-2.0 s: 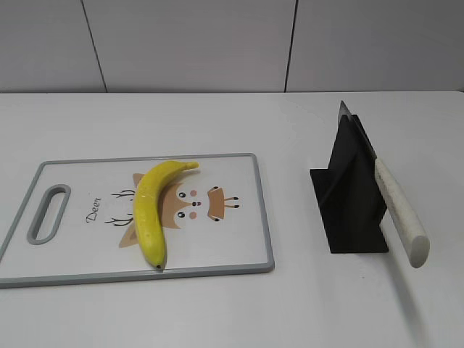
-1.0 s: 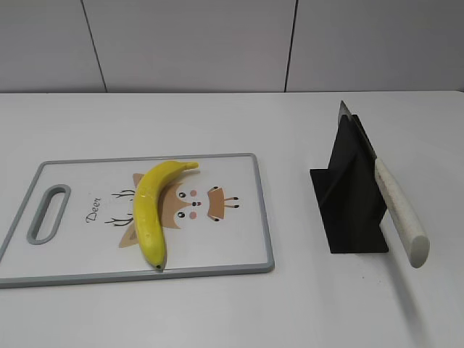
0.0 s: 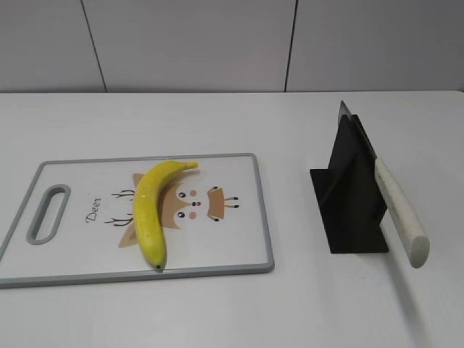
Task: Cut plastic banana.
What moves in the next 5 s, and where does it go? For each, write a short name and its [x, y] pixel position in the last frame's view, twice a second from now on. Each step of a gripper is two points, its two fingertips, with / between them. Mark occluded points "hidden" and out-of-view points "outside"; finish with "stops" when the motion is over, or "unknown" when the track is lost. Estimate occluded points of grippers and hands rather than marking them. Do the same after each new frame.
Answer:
white-handled kitchen knife: [381, 176] [381, 176] [381, 176] [381, 176] [382, 175] [387, 164] [382, 138] [325, 95] [269, 99] [220, 113] [198, 116]
robot's left gripper: outside outside outside outside outside outside outside outside outside [63, 80]/[65, 135] [97, 113]/[92, 153]
robot's right gripper: outside outside outside [383, 208]/[434, 206] [367, 231]/[407, 228] [384, 213]/[401, 213] [390, 143]/[406, 141] [346, 105]/[352, 95] [316, 107]/[317, 96] [269, 124]/[269, 113] [244, 123]/[243, 113]

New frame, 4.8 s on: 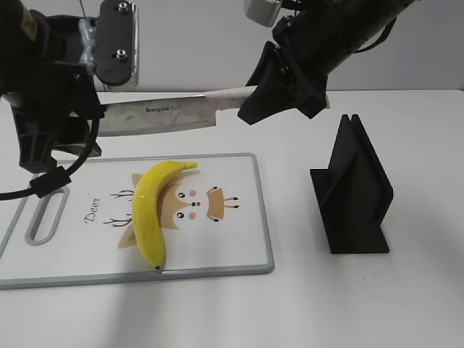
white-handled kitchen knife: [197, 112] [200, 126] [197, 127] [193, 120] [192, 121] [188, 140] [185, 165] [187, 178] [188, 181] [189, 182] [188, 171]
robot's left gripper: [101, 110]/[93, 154] [97, 111]/[92, 149] [104, 104]/[101, 141] [106, 121]/[102, 151] [102, 133]/[102, 134] [98, 149]/[98, 149] [101, 174]/[101, 174] [113, 188]/[113, 189] [117, 191]/[117, 191] stops
robot's right gripper: [246, 119]/[245, 109] [244, 128]/[243, 118] [249, 136]/[247, 125] [241, 122]/[240, 111] [242, 122]/[241, 112] [236, 148]/[235, 138] [237, 172]/[236, 163] [241, 191]/[240, 182] [243, 197]/[242, 188] stops

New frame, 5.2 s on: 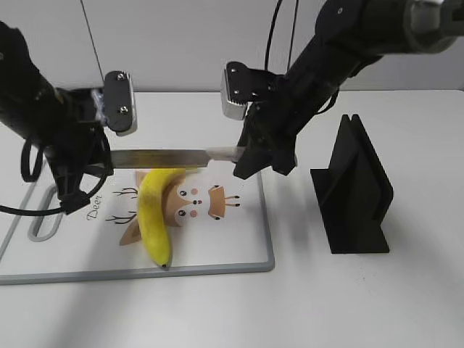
white-handled kitchen knife: [188, 158] [202, 130] [244, 101] [306, 73] [372, 80] [405, 109] [409, 128] [399, 151] [390, 166] [385, 169] [381, 174]
robot's left gripper: [112, 171]/[112, 171] [104, 111]/[108, 147] [60, 44]/[87, 92] outside/[5, 105] outside outside stops
robot's right gripper: [243, 176]/[242, 167] [256, 151]/[255, 141] [265, 115]/[271, 108] [321, 82]/[333, 77] [378, 96]/[394, 93] [398, 141]/[416, 142] [404, 146]/[422, 149] [391, 166]/[408, 168] [382, 183]/[399, 185] [376, 187]/[400, 189] [368, 185]/[415, 186]

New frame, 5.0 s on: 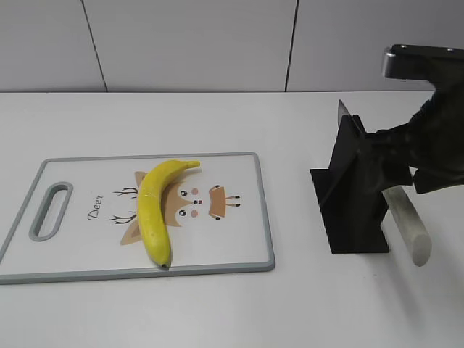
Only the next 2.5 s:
robot's right gripper: [372, 185]/[419, 185] outside outside outside stops

